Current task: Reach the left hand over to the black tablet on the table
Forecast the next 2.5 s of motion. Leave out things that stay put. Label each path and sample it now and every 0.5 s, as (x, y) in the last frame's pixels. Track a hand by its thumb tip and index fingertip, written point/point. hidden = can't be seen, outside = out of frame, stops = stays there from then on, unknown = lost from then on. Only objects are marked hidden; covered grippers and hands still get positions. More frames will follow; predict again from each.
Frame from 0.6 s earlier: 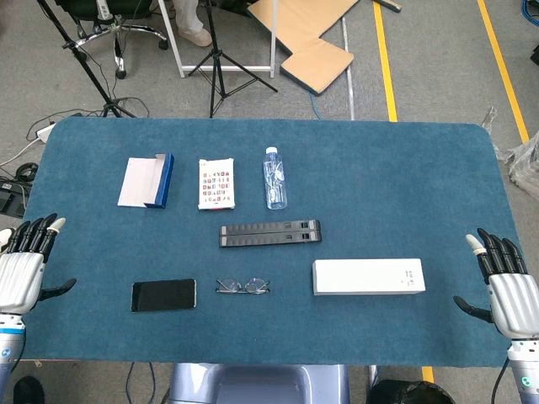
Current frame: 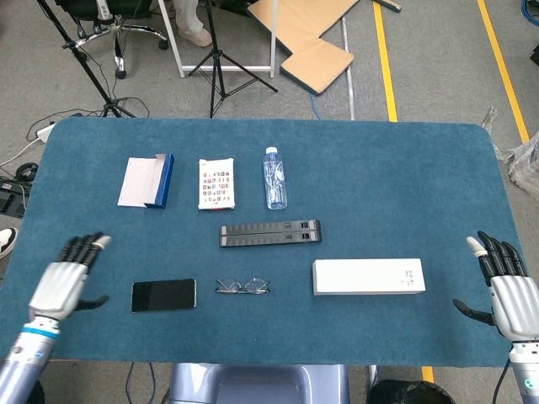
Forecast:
left hand: (108, 298)/(110, 238) (164, 321)/(178, 267) (170, 316)/(180, 263) (166, 313)/(174, 260) (158, 311)/(168, 279) (163, 312)/(174, 284)

